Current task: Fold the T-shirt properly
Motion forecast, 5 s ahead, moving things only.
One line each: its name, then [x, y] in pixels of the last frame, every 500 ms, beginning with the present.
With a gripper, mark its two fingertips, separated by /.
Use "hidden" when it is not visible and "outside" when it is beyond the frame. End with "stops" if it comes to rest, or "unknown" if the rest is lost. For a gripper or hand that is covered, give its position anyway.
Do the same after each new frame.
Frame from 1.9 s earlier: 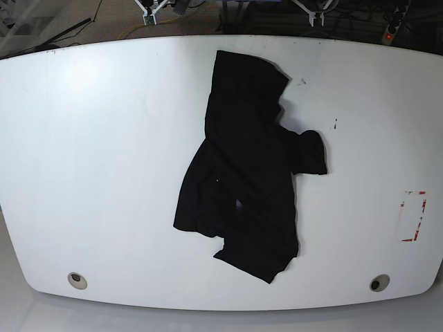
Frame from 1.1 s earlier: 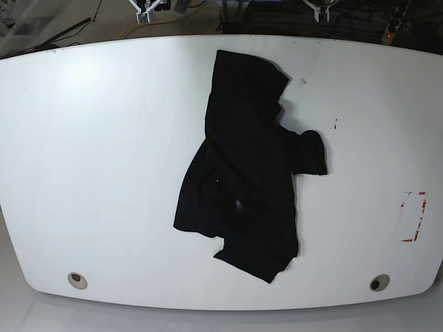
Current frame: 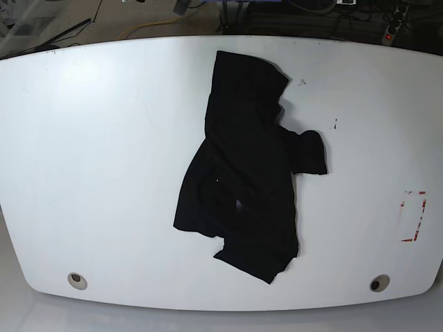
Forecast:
black T-shirt: [248, 168] [248, 168] [248, 168] [248, 168] [248, 168] [241, 172] [234, 177] [227, 181] [225, 180] stops
robot's left gripper: [344, 1]/outside [362, 21]/[337, 20] [360, 70]/[335, 67] [349, 93]/[324, 87] [350, 99]/[325, 93] [351, 99]/[326, 93] [348, 114]/[323, 108] [336, 146]/[312, 143] [312, 146]/[291, 144] [289, 149]/[289, 149] [314, 159]/[313, 159]
robot's right gripper: outside [153, 28]/[129, 36] [167, 73]/[146, 83] [187, 105]/[160, 118] [214, 120]/[190, 130] [221, 126]/[219, 127] [195, 150]/[194, 151] [179, 176]/[178, 177] [180, 172]/[179, 172] [180, 171]/[179, 172] [162, 179]/[161, 180]

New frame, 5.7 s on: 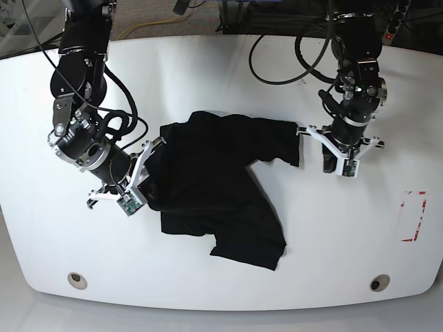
black T-shirt: [221, 185] [221, 185] [220, 186] [221, 198] [237, 226] [282, 280] [264, 265] [254, 209] [258, 167] [254, 147] [246, 160]
robot's left gripper: [328, 175]/[328, 175] [310, 163]/[286, 158] [304, 164]/[283, 159] [302, 167]/[301, 167] [364, 235]/[363, 235] outside outside/[442, 291] [400, 195]/[399, 195] [403, 142]/[402, 142] [399, 122]/[398, 122] [392, 188]/[391, 188]
robot's right gripper: [158, 200]/[157, 201] [162, 194]/[161, 195] [166, 193]/[165, 193] [151, 206]/[150, 206] [124, 283]/[123, 284] outside [113, 329]/[112, 330] [130, 199]/[129, 200] [133, 132]/[132, 132] [140, 91]/[139, 91] [129, 137]/[129, 137]

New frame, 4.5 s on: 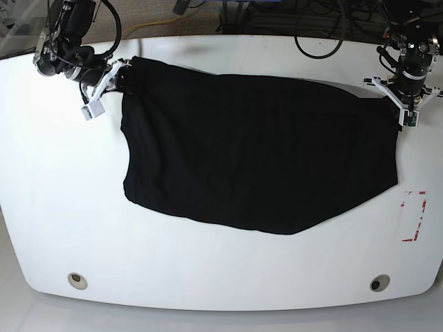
black T-shirt: [254, 147] [246, 160] [275, 224] [282, 269] [277, 270] [260, 212] [246, 165] stops
robot's left gripper: [399, 122]/[398, 122] [392, 188]/[391, 188] [425, 274]/[424, 275] outside outside [405, 195]/[404, 194] [405, 116]/[404, 116] [412, 150]/[411, 150] [397, 161]/[396, 161] [387, 161]/[386, 161] [387, 152]/[386, 152]
robot's right gripper: [140, 91]/[139, 91] [129, 137]/[129, 137] [123, 252]/[122, 252] outside [98, 299]/[97, 300] [98, 195]/[98, 195] [114, 110]/[113, 110] [120, 130]/[119, 130] [128, 153]/[114, 154] [144, 108]/[122, 112] [166, 108]/[152, 110]

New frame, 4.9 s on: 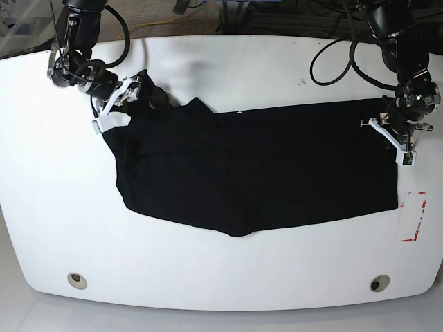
black T-shirt: [249, 163] [249, 163] [257, 166] [264, 166] [264, 166] [263, 165] [257, 160] [235, 117] stops
robot's left gripper: [386, 153]/[386, 152] [390, 154]/[389, 154] [399, 159]/[398, 159] [402, 157]/[398, 157] [412, 158]/[377, 154] [408, 133]/[379, 131] [383, 120]/[379, 119] [382, 99]/[369, 94] [397, 165]/[366, 153] [397, 195]/[367, 192] [374, 188]/[347, 187]
robot's right gripper: [163, 108]/[143, 113] [159, 107]/[158, 107] [147, 150]/[147, 151] [135, 156]/[119, 163] [122, 132]/[100, 138] [135, 136]/[117, 141] [119, 126]/[117, 127] [95, 75]/[86, 78] [82, 132]/[57, 136] [106, 159]/[84, 162] [114, 151]/[96, 154]

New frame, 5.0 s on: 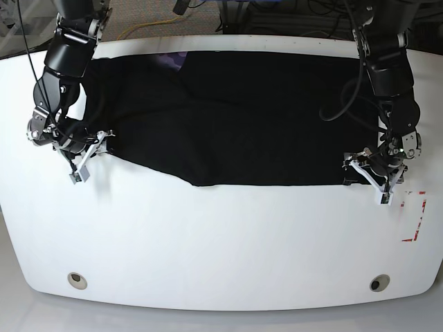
black T-shirt: [234, 116] [234, 116] [235, 123] [235, 124] [238, 120] [241, 120] [241, 120] [239, 115] [234, 107] [230, 99] [229, 97]
robot's left gripper: [374, 188]/[347, 187] [361, 190]/[360, 190] [365, 189]/[365, 189] [373, 197]/[372, 196] [383, 167]/[383, 167] [381, 168]/[380, 168] [381, 169]/[380, 168] [383, 181]/[382, 181] [382, 183]/[381, 183] [374, 140]/[373, 140] [368, 128]/[367, 128]
robot's right gripper: [114, 151]/[96, 154] [117, 155]/[116, 155] [111, 166]/[110, 166] [104, 159]/[103, 159] [107, 123]/[89, 129] [113, 175]/[82, 176] [143, 181]/[116, 183] [128, 178]/[127, 178] [99, 166]/[98, 167] [90, 120]/[89, 120] [108, 118]/[81, 127]

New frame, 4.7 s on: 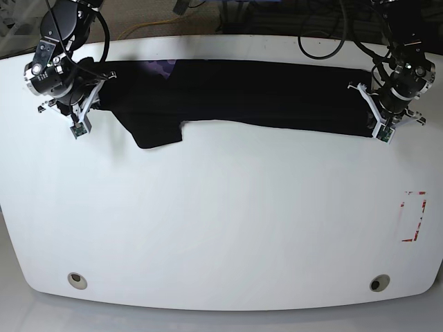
black T-shirt: [228, 97] [229, 96] [230, 98] [230, 110] [230, 121] [230, 139] [230, 138] [235, 119] [237, 116] stops
robot's left gripper: [372, 132]/[371, 132] [368, 127]/[367, 126] [368, 127]/[367, 127] [369, 134]/[368, 133] [374, 188]/[373, 188] [378, 213]/[377, 213] [376, 198]/[376, 197] [377, 168]/[376, 167] [388, 149]/[370, 140] [385, 163]/[359, 153] [386, 148]/[363, 143]
robot's right gripper: [97, 105]/[86, 108] [116, 135]/[90, 144] [151, 125]/[128, 133] [143, 135]/[142, 135] [127, 177]/[126, 177] [118, 210]/[117, 211] [120, 193]/[119, 193] [136, 134]/[135, 134] [131, 117]/[111, 126] [146, 114]/[118, 125] [165, 100]/[140, 109]

